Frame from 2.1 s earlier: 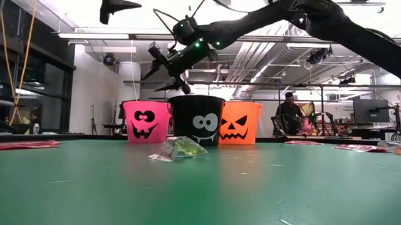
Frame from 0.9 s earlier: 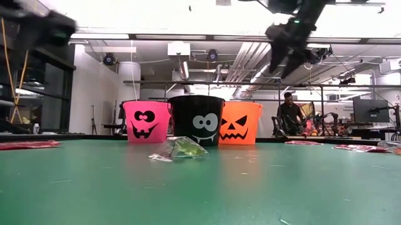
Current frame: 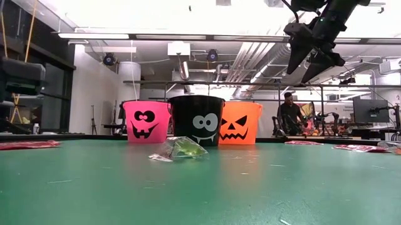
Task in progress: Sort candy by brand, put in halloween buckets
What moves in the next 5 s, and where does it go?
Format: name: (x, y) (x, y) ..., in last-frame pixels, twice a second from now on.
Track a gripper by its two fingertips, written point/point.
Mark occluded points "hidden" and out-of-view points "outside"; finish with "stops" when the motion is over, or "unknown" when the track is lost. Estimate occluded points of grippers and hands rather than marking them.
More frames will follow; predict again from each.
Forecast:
blue candy in clear wrapper: hidden hidden (139, 44) (153, 76) hidden hidden hidden hidden hidden hidden hidden
orange candy in clear wrapper: (392, 148) (392, 148) (392, 148) (392, 148) (392, 148) (392, 148) (392, 148) (367, 129) (324, 97) (261, 77) (168, 75)
robot's left gripper: outside outside (145, 43)/(145, 43) (154, 79)/(157, 78) (151, 71)/(159, 60) (150, 45)/(155, 25) (151, 42)/(156, 24) (151, 42)/(156, 24) (151, 42)/(156, 24) (159, 7)/outside outside
robot's right gripper: (289, 75)/(303, 84) (290, 76)/(303, 84) (281, 71)/(295, 80) (275, 66)/(289, 77) (274, 57)/(286, 72) (340, 52)/(350, 75) outside (388, 154)/outside (374, 140)/(375, 140) (227, 71)/(227, 71) (149, 59)/(149, 59)

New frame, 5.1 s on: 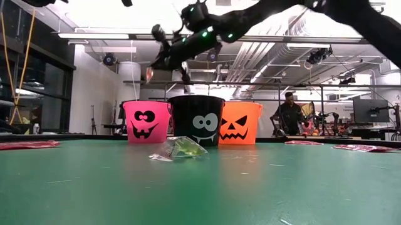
green candy in clear wrapper: (179, 149) (179, 149) (179, 149) (179, 149) (179, 149) (179, 149) (169, 148) (155, 118) (143, 89) hidden hidden
orange candy in clear wrapper: (149, 75) (149, 86) hidden hidden hidden hidden hidden hidden hidden hidden hidden
robot's left gripper: outside outside outside (161, 21)/outside (162, 91)/(158, 75) (180, 130)/(189, 125) (168, 160)/(177, 161) (154, 76)/(154, 76) (141, 97)/(141, 97) (143, 87)/(150, 83) (161, 41)/(166, 28)
robot's right gripper: (147, 66)/(147, 66) (143, 73)/(150, 81) (186, 67)/(195, 76) (270, 73)/(281, 85) (310, 77)/(327, 96) (330, 87)/(339, 102) (334, 90)/(341, 103) (321, 86)/(332, 100) (290, 64)/(307, 84) (286, 57)/(302, 79) (308, 39)/(321, 57)

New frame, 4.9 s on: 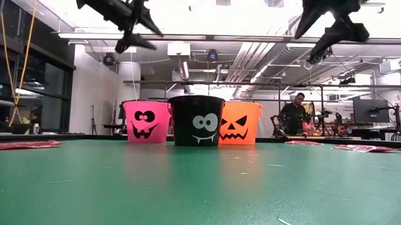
orange candy in clear wrapper: hidden hidden hidden hidden (228, 84) (155, 59) hidden hidden hidden hidden hidden
robot's left gripper: (156, 49)/(163, 38) (161, 43)/(168, 28) (163, 41)/(170, 26) (162, 27)/(167, 11) outside outside outside outside outside outside outside
robot's right gripper: (296, 41)/(311, 56) outside outside outside (201, 72)/(201, 72) (148, 55)/(148, 55) (142, 79)/(146, 83) (162, 68)/(172, 78) (331, 74)/(328, 92) outside outside

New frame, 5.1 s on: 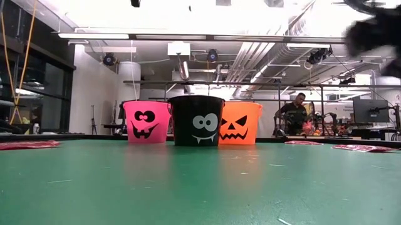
red candy packet: (29, 145) (29, 145) (29, 145) (29, 145) (29, 145) (33, 142) (56, 126) (78, 111) (113, 96) (195, 83) (244, 75)
robot's left gripper: outside outside outside outside outside (75, 82)/(85, 72) (22, 137)/(40, 135) (46, 152)/(54, 154) (129, 82)/(129, 82) (224, 57)/(224, 57) (245, 87)/(248, 86)
robot's right gripper: outside (202, 52)/(202, 52) (182, 56)/(182, 56) (150, 69)/(150, 69) (150, 68)/(156, 81) (186, 50)/(192, 61) (215, 30)/(220, 41) (221, 31)/(226, 42) outside/(255, 5) outside outside

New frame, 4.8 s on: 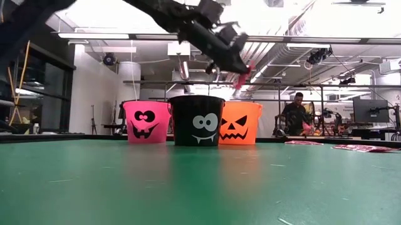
red candy packet: (363, 148) (363, 148) (363, 148) (362, 148) (359, 146) (276, 89) (241, 91) hidden hidden hidden hidden
robot's left gripper: (246, 72)/(247, 72) (238, 85)/(246, 82) (223, 40)/(228, 32) outside outside outside (140, 53)/(145, 34) (49, 78)/(58, 59) outside outside outside
robot's right gripper: outside outside (334, 93)/(349, 94) (349, 151)/(369, 145) (354, 155)/(355, 155) (277, 92)/(277, 92) (239, 89)/(242, 91) (227, 84)/(239, 92) (230, 75)/(242, 83) (231, 76)/(243, 83) (234, 79)/(245, 86)

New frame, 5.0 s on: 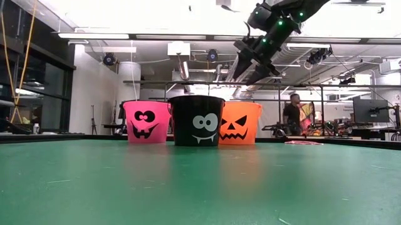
red candy packet: hidden (25, 106) (174, 46) (235, 70) (237, 86) hidden hidden hidden hidden hidden hidden
robot's left gripper: outside (37, 105)/(37, 105) (176, 42)/(176, 42) (235, 61)/(235, 61) (233, 77)/(237, 76) (209, 72)/(217, 67) (70, 56)/(87, 39) outside outside outside (122, 39)/(122, 38)
robot's right gripper: (234, 79)/(245, 86) (228, 58)/(238, 70) (241, 15)/(248, 31) (246, 12)/(254, 27) (245, 10)/(252, 26) (246, 11)/(253, 26) (247, 16)/(255, 30) outside/(246, 17) outside/(245, 6) outside/(245, 6) outside/(246, 12)

